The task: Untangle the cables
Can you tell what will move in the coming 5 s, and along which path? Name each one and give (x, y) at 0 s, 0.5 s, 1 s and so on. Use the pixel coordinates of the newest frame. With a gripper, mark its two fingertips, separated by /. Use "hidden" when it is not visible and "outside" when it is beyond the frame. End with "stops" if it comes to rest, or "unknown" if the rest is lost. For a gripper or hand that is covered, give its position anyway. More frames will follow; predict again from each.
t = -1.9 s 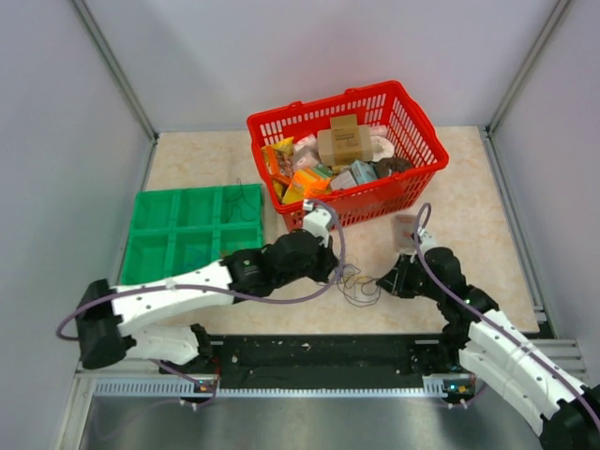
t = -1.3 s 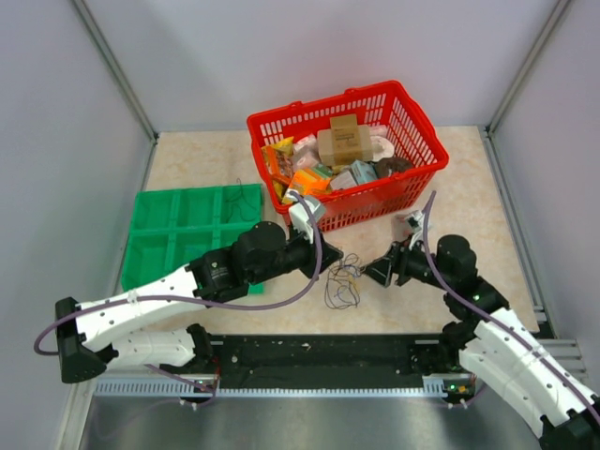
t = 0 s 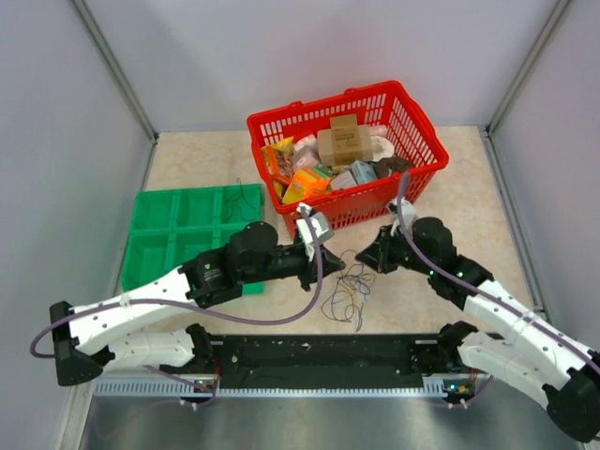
dark brown cable: (348, 285) (350, 261) (353, 262) (346, 253) (381, 246) (385, 241) (414, 250) (421, 240) (397, 243) (390, 252) (388, 251)
yellow cable: (350, 292) (323, 265) (306, 254) (227, 213) (262, 201) (228, 199) (210, 220) (329, 235) (341, 288) stops
light blue cable: (352, 288) (331, 274) (324, 278) (260, 253) (304, 241) (279, 247) (223, 275) (348, 284) (344, 301) stops
dark purple cable: (344, 299) (328, 271) (317, 283) (262, 266) (302, 236) (269, 243) (199, 285) (340, 283) (354, 301) stops
robot's left gripper: (344, 265)/(344, 265) (303, 245)/(303, 245) (287, 223)/(287, 223) (191, 177)/(191, 177) (214, 161)/(214, 161) (188, 159)/(188, 159) (151, 162)/(151, 162) (325, 204)/(325, 204) (336, 268)/(336, 268) (333, 250)/(355, 273) (374, 251)/(388, 268)
robot's right gripper: (356, 256)/(356, 256) (399, 255)/(399, 255) (417, 253)/(417, 253) (454, 264)/(454, 264) (483, 269)/(483, 269) (501, 253)/(501, 253) (507, 247)/(507, 247) (482, 197)/(482, 197) (433, 184)/(433, 184) (418, 189)/(418, 189) (418, 188)/(418, 188)

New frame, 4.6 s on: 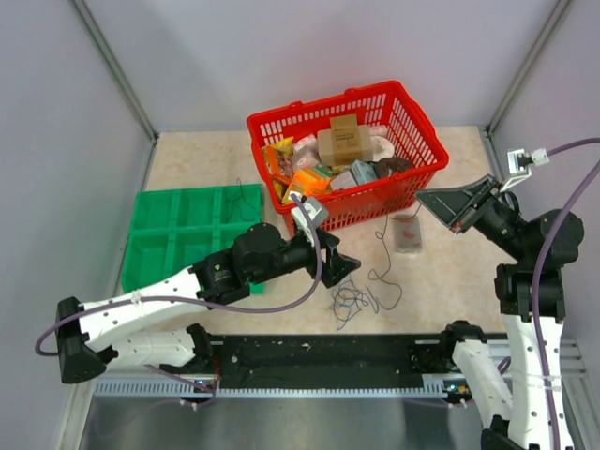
dark brown cable: (388, 252) (388, 251) (388, 250) (381, 246) (334, 236) (260, 216) (240, 194) (244, 195) (237, 194) (239, 205) (240, 207)
robot's left gripper: (341, 242)/(360, 263) (380, 255)/(389, 263) (386, 245)/(397, 251) (393, 237)/(393, 237) (326, 200)/(326, 200) (232, 166)/(232, 166) (228, 152)/(228, 152) (213, 166)/(213, 166) (214, 157)/(214, 157) (222, 198)/(222, 198) (232, 204)/(235, 203)
robot's right gripper: (416, 190)/(416, 190) (419, 187)/(419, 187) (421, 187)/(421, 187) (421, 190)/(421, 190) (409, 210)/(419, 207) (400, 227)/(411, 227) (399, 235)/(411, 234) (399, 235)/(413, 235) (399, 237)/(412, 237) (398, 238)/(412, 238) (395, 243)/(408, 244)

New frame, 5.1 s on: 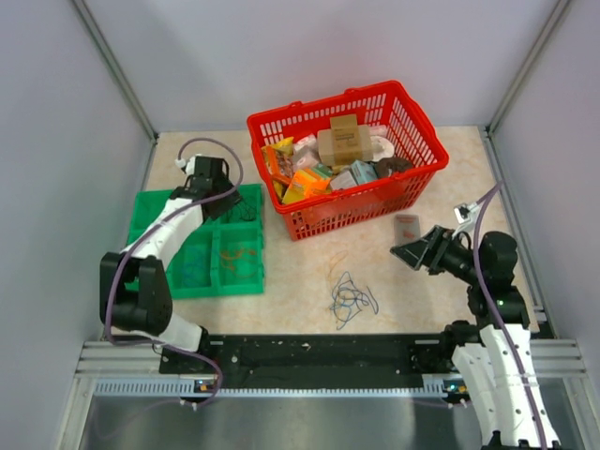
yellow cable: (345, 285) (345, 285) (345, 285) (344, 282) (343, 277) (341, 273) (343, 270) (351, 274) (305, 215) (315, 215) (333, 216)
light blue cable: (348, 301) (348, 301) (348, 301) (345, 298) (341, 293) (338, 288) (337, 287) (348, 287) (327, 239) (326, 247) (330, 251)
dark purple cable: (355, 297) (355, 297) (355, 297) (354, 298) (353, 298) (352, 299) (343, 297) (352, 298) (346, 299) (352, 302) (354, 303)
robot's left gripper: (224, 210)/(238, 200) (226, 221)/(244, 216) (319, 293)/(336, 300) (337, 287)/(347, 289) (342, 283)/(342, 283) (341, 264)/(341, 264) (350, 260)/(350, 260) (361, 259)/(361, 259) (292, 196)/(292, 196) (283, 178)/(283, 178) (317, 200)/(317, 200)
robot's right gripper: (392, 248)/(404, 249) (355, 285)/(368, 283) (353, 292)/(363, 292) (353, 291)/(362, 292) (354, 291)/(364, 292) (352, 286)/(365, 284) (345, 268)/(357, 268) (345, 266)/(357, 266) (378, 268)/(396, 276) (364, 262)/(385, 257) (340, 259)/(352, 243)

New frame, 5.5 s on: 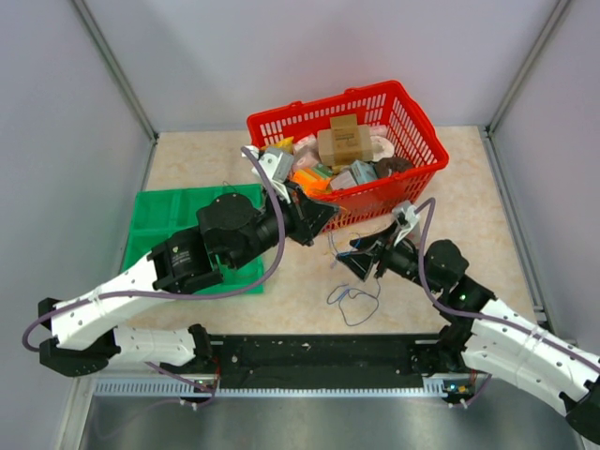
yellow cable: (340, 228) (342, 226) (345, 224) hidden hidden hidden hidden (194, 212) stops
light blue cable: (340, 256) (317, 258) (336, 254) (349, 257) (364, 264) (380, 271) (387, 270) (389, 270) (386, 269) (380, 268) (379, 269)
robot's left gripper: (337, 207)/(337, 207) (340, 205)/(340, 205) (340, 201)/(340, 201) (342, 200)/(342, 200) (319, 190)/(319, 190) (194, 176)/(194, 176) (172, 165)/(172, 165) (176, 164)/(176, 164) (180, 203)/(182, 201) (172, 216)/(191, 195) (174, 227)/(188, 207)
robot's right gripper: (338, 254)/(350, 242) (325, 256)/(332, 247) (318, 255)/(323, 245) (314, 254)/(318, 248) (326, 246)/(326, 246) (382, 257)/(382, 257) (386, 249)/(386, 249) (391, 248)/(391, 248) (390, 249)/(390, 249) (378, 250)/(378, 250) (374, 252)/(374, 252)

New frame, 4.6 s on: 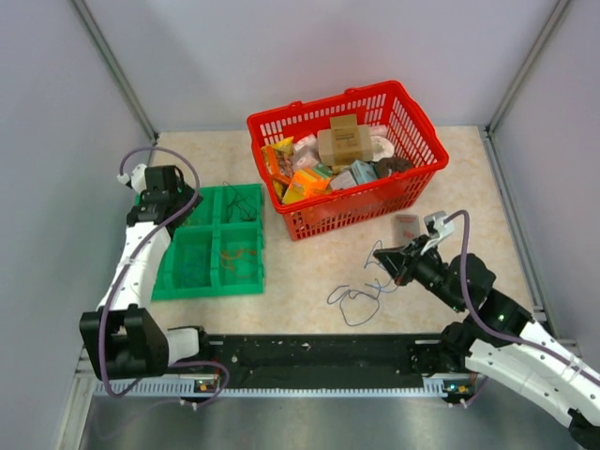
robot's left gripper: (175, 221)/(193, 201) (173, 231)/(185, 214) (172, 230)/(182, 215) (166, 220)/(176, 206) (173, 218)/(176, 214) (194, 207)/(194, 207) (197, 213)/(200, 211) (183, 211)/(199, 189) (203, 219)/(210, 208) (182, 194)/(199, 169) (313, 218)/(330, 230)
robot's right gripper: (375, 251)/(375, 251) (376, 251)/(376, 251) (377, 252)/(377, 252) (377, 252)/(377, 252) (378, 251)/(378, 251) (377, 252)/(377, 252) (377, 252)/(377, 252) (378, 252)/(378, 252) (378, 253)/(378, 253) (376, 253)/(376, 253) (376, 237)/(376, 237)

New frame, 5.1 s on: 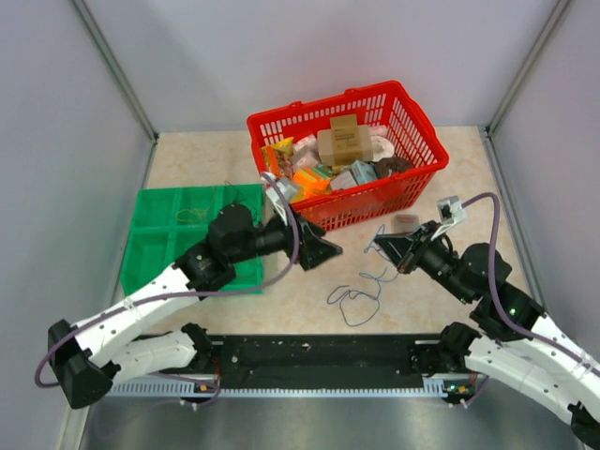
light blue cable: (379, 257) (372, 258) (323, 277) (316, 278) (321, 284) (323, 292) (313, 290) hidden (191, 265) stops
robot's left gripper: (324, 230)/(340, 246) (359, 238)/(367, 249) (300, 214)/(300, 214) (283, 225)/(304, 231) (312, 279)/(333, 288) (313, 277)/(332, 284) (307, 277)/(307, 277) (218, 236)/(218, 236) (204, 258)/(204, 258) (197, 266)/(207, 245) (226, 242)/(248, 231)
robot's right gripper: (375, 236)/(375, 236) (364, 238)/(364, 238) (359, 244)/(371, 237) (363, 243)/(379, 235) (380, 256)/(397, 247) (384, 260)/(401, 252) (385, 260)/(402, 252) (385, 259)/(402, 252) (386, 260)/(403, 252) (384, 261)/(402, 254) (363, 279)/(384, 273)

